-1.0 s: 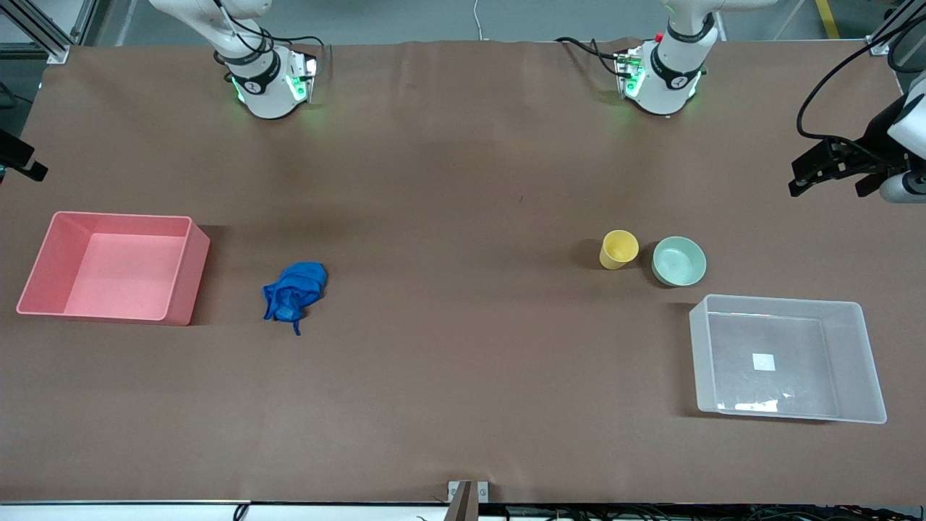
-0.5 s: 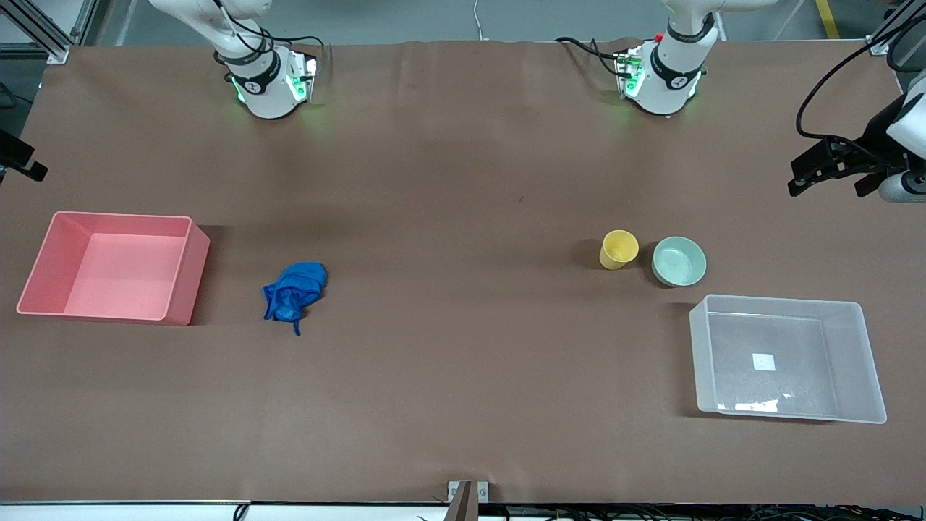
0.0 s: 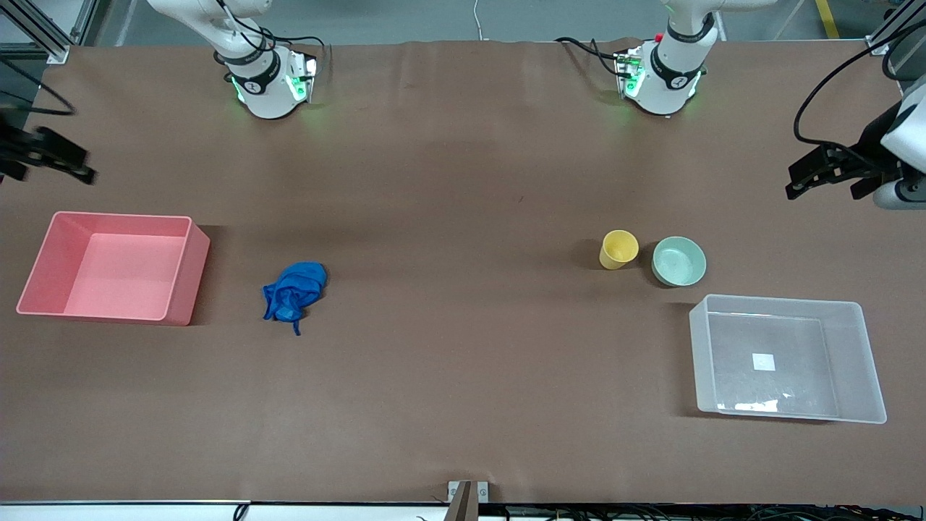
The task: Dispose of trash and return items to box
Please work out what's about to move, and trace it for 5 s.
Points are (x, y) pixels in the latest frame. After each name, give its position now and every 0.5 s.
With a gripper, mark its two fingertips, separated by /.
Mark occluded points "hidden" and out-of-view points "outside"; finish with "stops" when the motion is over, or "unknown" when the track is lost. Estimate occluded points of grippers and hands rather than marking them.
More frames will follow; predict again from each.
crumpled blue cloth: (295, 291) (295, 291) (295, 291) (288, 289) (269, 285) (250, 281) (207, 272) (110, 255) (115, 258) (146, 266) (152, 270)
mint green bowl: (679, 262) (679, 262) (679, 262) (682, 261) (691, 257) (700, 253) (718, 272) (757, 341) (755, 361) (748, 363) (748, 365)
robot's left gripper: (790, 194)/(850, 194) (756, 237)/(806, 236) (710, 257)/(749, 255) (686, 264)/(720, 263) (687, 267)/(704, 266) (703, 258)/(705, 258) (747, 273)/(748, 272) (793, 356)/(795, 356) (775, 361)/(776, 361) (768, 366)/(780, 366) (799, 341)/(846, 343)
robot's right gripper: (26, 175)/(89, 178) (174, 261)/(224, 262) (243, 292)/(283, 292) (263, 295)/(299, 295) (277, 295)/(296, 296) (277, 295)/(283, 295) (164, 278)/(173, 279) (45, 252)/(53, 251) (98, 268)/(105, 267) (130, 269)/(137, 269) (110, 270)/(144, 268)

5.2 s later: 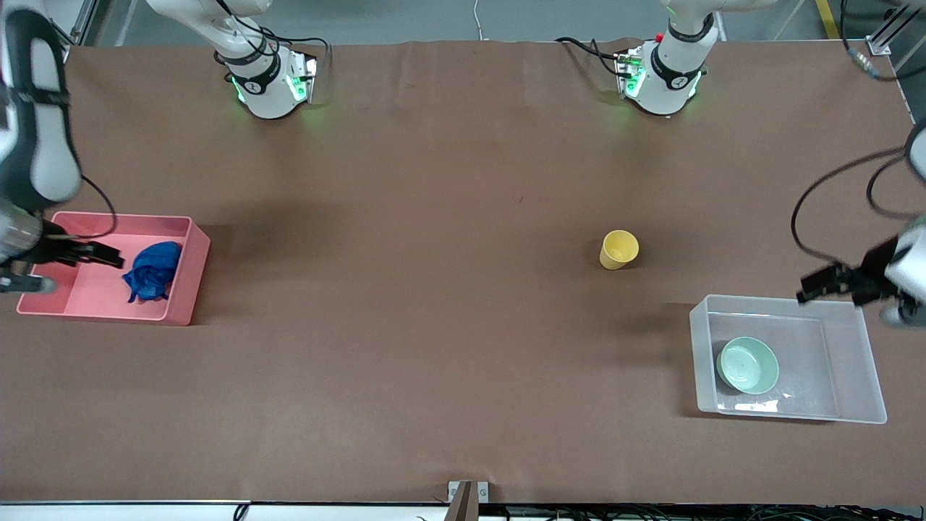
yellow cup: (619, 249) (619, 249) (619, 249) (619, 249) (652, 266) (688, 283) (729, 307) (768, 339) (762, 347) stops
robot's left gripper: (800, 302)/(851, 305) (730, 221)/(780, 223) (654, 231)/(697, 235) (618, 246)/(653, 252) (622, 247)/(631, 249) (655, 265)/(657, 265) (760, 322)/(762, 323) (784, 340)/(785, 341) (775, 351)/(778, 351) (792, 355)/(826, 362) (849, 266)/(904, 274)
robot's right gripper: (77, 263)/(120, 264) (40, 219)/(89, 229) outside/(31, 172) outside/(35, 183) outside/(41, 185) stops

